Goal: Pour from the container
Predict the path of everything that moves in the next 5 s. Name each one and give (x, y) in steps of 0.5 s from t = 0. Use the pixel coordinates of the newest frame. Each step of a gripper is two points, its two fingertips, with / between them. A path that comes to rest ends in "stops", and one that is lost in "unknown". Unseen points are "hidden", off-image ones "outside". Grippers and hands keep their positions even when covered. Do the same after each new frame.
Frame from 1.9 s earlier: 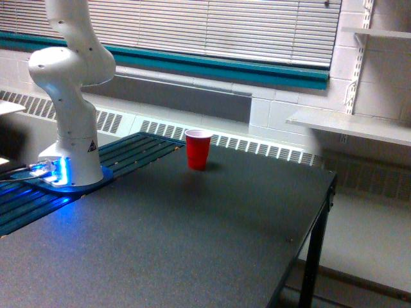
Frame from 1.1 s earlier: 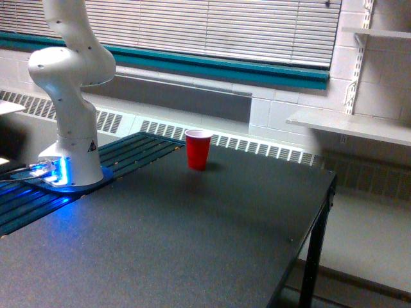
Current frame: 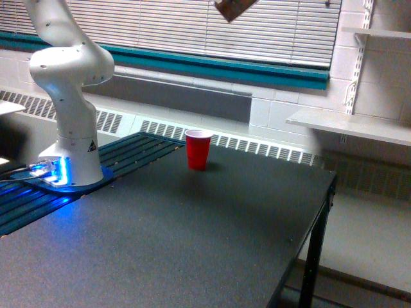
clear plastic cup: (238, 1) (229, 17) (221, 31) (214, 44) (205, 57) (198, 62) (191, 66) (186, 76) (183, 87) (182, 96) (181, 104)
brown granules: (236, 7) (227, 23) (219, 38) (212, 53) (204, 65) (195, 71) (187, 75) (183, 84) (179, 95) (178, 104) (178, 112)
gripper: outside (228, 15)/(229, 16) (222, 57)/(222, 58) (217, 54)/(217, 55) (205, 62)/(205, 63) (198, 67)/(198, 68) (191, 71)/(191, 72) (186, 79)/(187, 79) (183, 91)/(183, 91) (182, 99)/(182, 99) (182, 107)/(182, 107)

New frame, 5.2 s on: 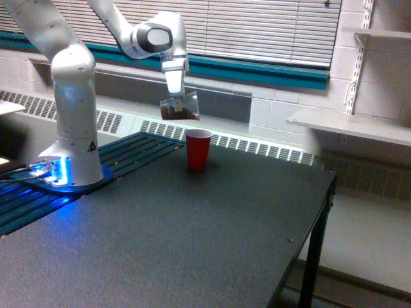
clear plastic cup: (180, 107) (178, 116) (175, 122) (177, 123) (178, 124) (181, 123) (186, 120) (189, 119) (193, 118) (197, 119) (198, 119)
red plastic cup: (198, 150) (198, 150) (198, 150) (199, 149) (200, 148) (204, 149) (209, 150) stops
brown granules: (177, 115) (174, 122) (173, 128) (174, 130) (175, 132) (178, 131) (183, 128) (186, 127) (190, 126) (194, 126) (197, 128)
gripper: (181, 111)/(181, 110) (178, 118)/(178, 118) (175, 124)/(175, 124) (172, 129)/(172, 129) (177, 129)/(176, 129) (181, 127)/(180, 127) (185, 123)/(185, 123) (188, 122)/(188, 123) (193, 121)/(192, 121) (196, 122)/(195, 122) (198, 122)/(197, 122)

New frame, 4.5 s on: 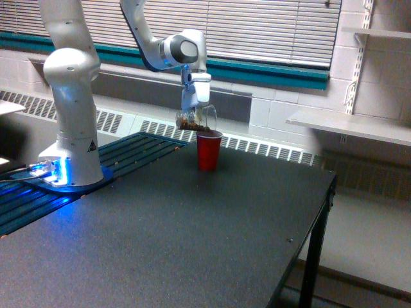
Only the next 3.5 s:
clear plastic cup: (197, 119) (198, 119) (199, 119) (200, 119) (200, 119) (202, 116) (200, 114) (200, 110)
brown granules: (194, 126) (197, 128) (199, 129) (202, 131) (206, 133) (208, 136) stops
gripper: (196, 122)/(195, 122) (198, 122)/(197, 122) (198, 123)/(197, 123) (199, 122)/(198, 123) (199, 122)/(198, 122) (200, 119)/(200, 119) (199, 117)/(198, 117) (199, 114)/(198, 114)

